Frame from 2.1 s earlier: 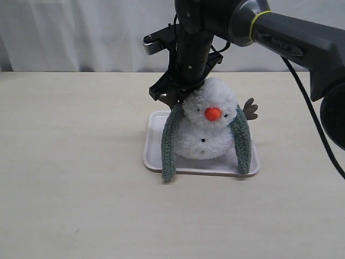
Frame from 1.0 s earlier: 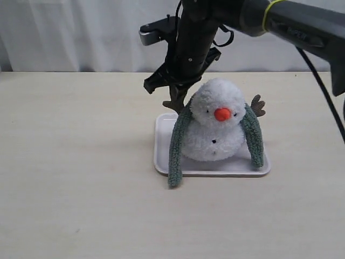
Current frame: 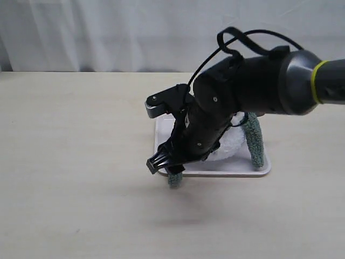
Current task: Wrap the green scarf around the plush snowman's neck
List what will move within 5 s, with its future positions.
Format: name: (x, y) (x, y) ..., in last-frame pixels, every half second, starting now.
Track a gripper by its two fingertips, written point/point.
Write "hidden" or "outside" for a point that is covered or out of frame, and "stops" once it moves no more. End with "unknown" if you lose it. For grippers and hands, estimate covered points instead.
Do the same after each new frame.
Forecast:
green scarf: (213, 140) (216, 140) (219, 140) (222, 139) (229, 138) (231, 137) (232, 137) (229, 137) (226, 137) stops
robot's right gripper: (166, 170)/(191, 156) (157, 180)/(179, 169) (169, 172)/(172, 171) (212, 174)/(214, 172) (231, 155)/(232, 153) (236, 166)/(237, 164) (238, 170)/(239, 168) (229, 174)/(244, 152) (256, 163)/(279, 147) (239, 156)/(261, 145) (249, 155)/(271, 146)

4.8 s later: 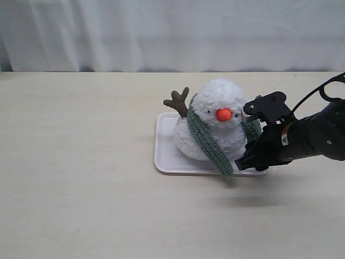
green scarf: (226, 137) (226, 137) (226, 137) (226, 138) (220, 140) (216, 140) stops
robot's right gripper: (245, 158)/(267, 148) (242, 154)/(263, 146) (255, 152)/(257, 152) (254, 158)/(256, 158) (239, 165)/(241, 165) (229, 166)/(231, 166) (224, 171)/(228, 171) (211, 174)/(240, 171) (197, 172)/(226, 165) (206, 177)/(221, 174) (211, 177)/(213, 176)

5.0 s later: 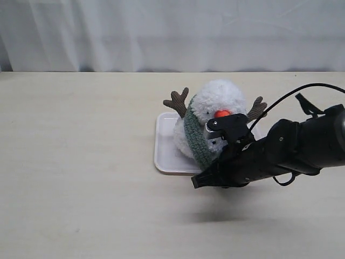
robot's right gripper: (211, 177)/(213, 176) (213, 182)/(215, 181) (205, 190)/(219, 184) (214, 205)/(239, 193) (238, 216)/(266, 203) (284, 161)/(291, 157) outside outside outside outside outside

